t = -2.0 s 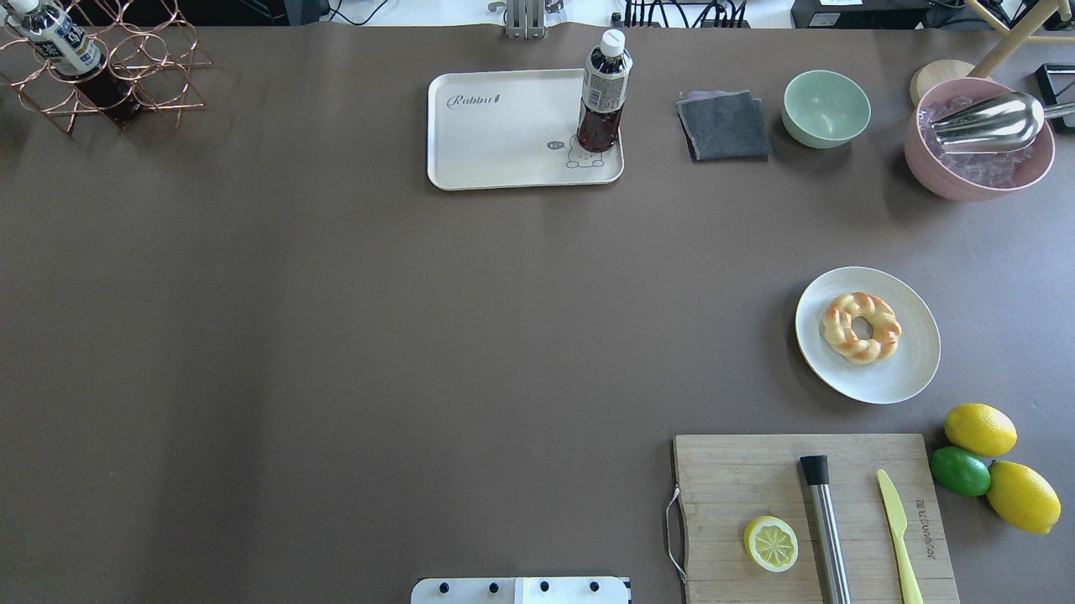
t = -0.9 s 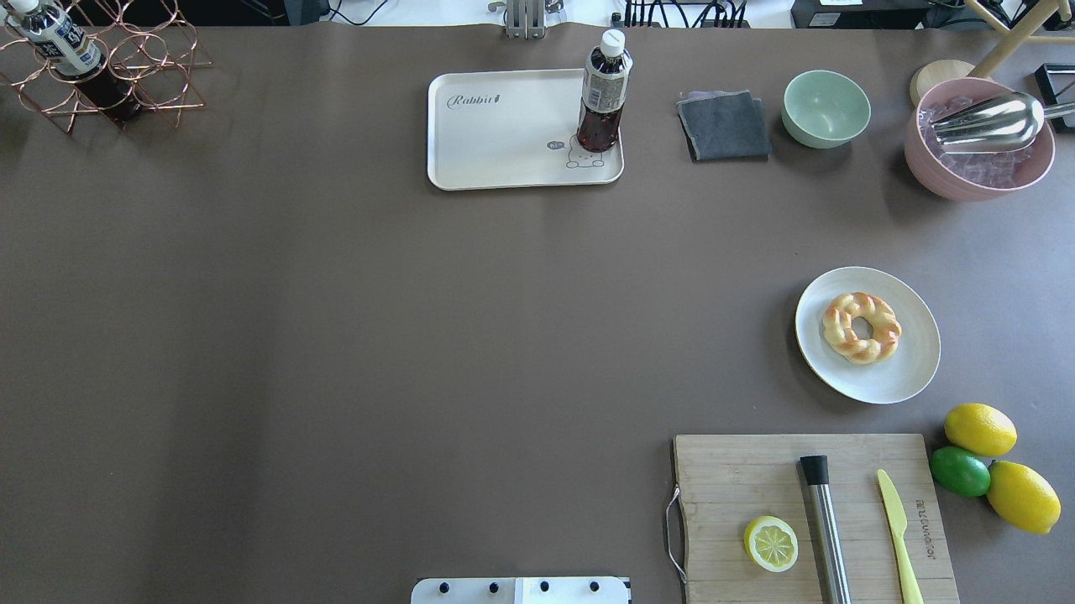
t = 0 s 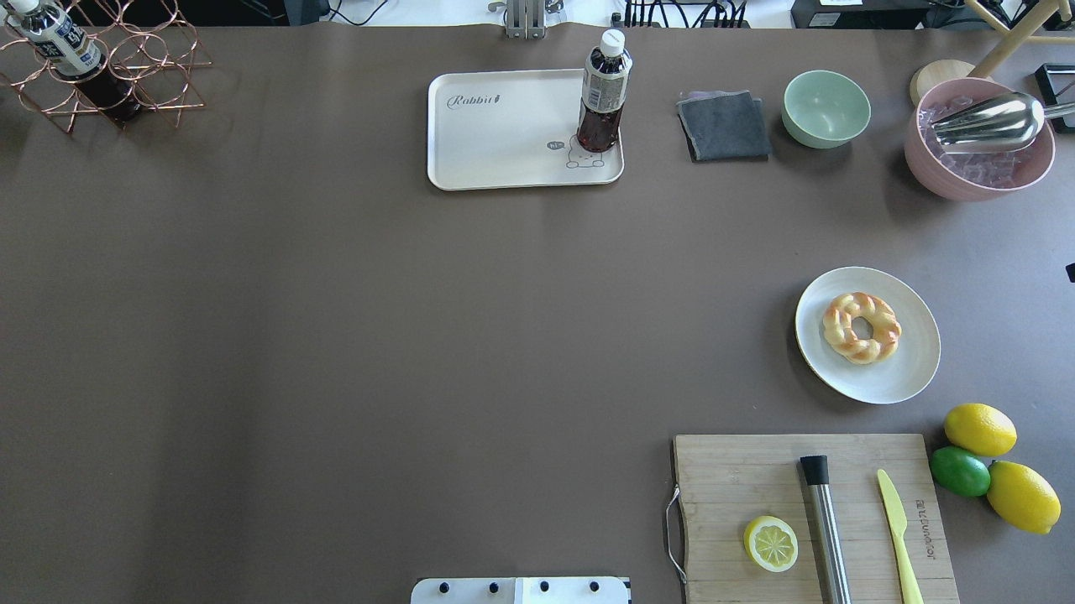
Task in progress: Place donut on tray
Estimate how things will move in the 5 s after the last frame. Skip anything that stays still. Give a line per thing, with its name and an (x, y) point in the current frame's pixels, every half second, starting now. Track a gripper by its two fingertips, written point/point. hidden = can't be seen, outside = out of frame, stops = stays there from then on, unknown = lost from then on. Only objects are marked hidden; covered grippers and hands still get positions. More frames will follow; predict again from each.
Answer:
white round plate: (867, 334) (867, 334) (867, 334) (867, 334) (867, 334) (860, 329) (823, 304) (791, 282) (730, 260) (641, 264) (599, 290)
golden twisted donut: (862, 327) (862, 327) (862, 327) (862, 327) (862, 327) (855, 323) (818, 298) (786, 277) (727, 254) (640, 256) (601, 281)
robot's left gripper: outside outside outside outside outside outside outside outside (58, 227)/(119, 223) (252, 258)/(313, 244) (373, 282)/(436, 264)
robot's right gripper: outside (974, 290)/(1027, 293) (918, 301)/(968, 304) (911, 312)/(954, 314) (912, 321)/(941, 322) (921, 322)/(925, 322) (894, 303)/(897, 303) (839, 272)/(841, 272) (796, 259)/(798, 260) (710, 273)/(713, 273) (669, 309)/(671, 310)

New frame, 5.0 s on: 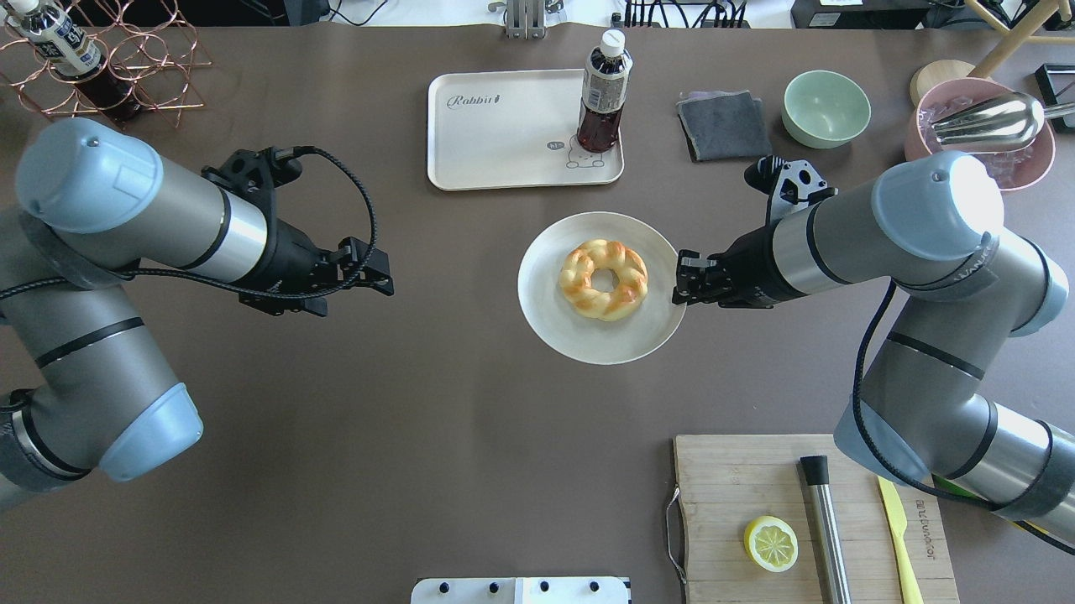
white round plate: (601, 287) (577, 317) (556, 324) (524, 317) (520, 313) (514, 309) (515, 310) (506, 300) (465, 171) (468, 113) (489, 105)
golden twisted donut: (603, 279) (580, 307) (560, 314) (529, 307) (525, 302) (518, 299) (519, 300) (511, 291) (471, 167) (475, 110) (497, 102)
robot's left gripper: (364, 280)/(428, 262) (405, 286)/(468, 267) (419, 296)/(476, 280) (419, 300)/(470, 286) (431, 303)/(466, 292) (448, 299)/(452, 298) (449, 299)/(452, 298) (435, 278)/(438, 277) (404, 156)/(407, 154) (424, 107)/(426, 105) (460, 115)/(462, 112)
robot's right gripper: (671, 306)/(674, 307) (645, 336)/(647, 337) (611, 340)/(614, 341) (608, 328)/(610, 329) (601, 320)/(604, 321) (597, 318)/(600, 319) (588, 314)/(608, 322) (605, 268)/(666, 295) (694, 262)/(756, 285) (798, 284)/(861, 293) (846, 286)/(908, 291)

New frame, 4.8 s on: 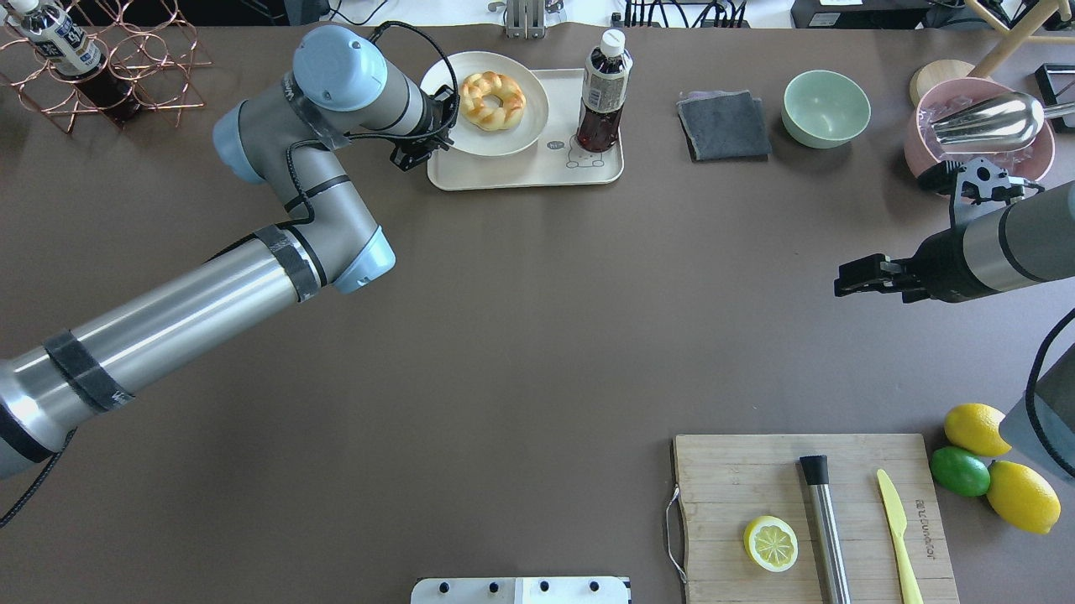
white round plate: (484, 104) (499, 107) (501, 112) stops
robot's left gripper: (448, 112)/(449, 110) (467, 117)/(469, 115) (467, 118)/(469, 116) (448, 130)/(469, 107) (418, 127)/(464, 84) (233, 135)/(305, 114) outside/(5, 150) outside outside outside outside
robot's right gripper: (839, 288)/(901, 294) (853, 284)/(914, 290) (854, 285)/(916, 291) (854, 285)/(915, 291) (880, 271)/(939, 277) (947, 247)/(1006, 248) (1043, 235)/outside outside outside stops

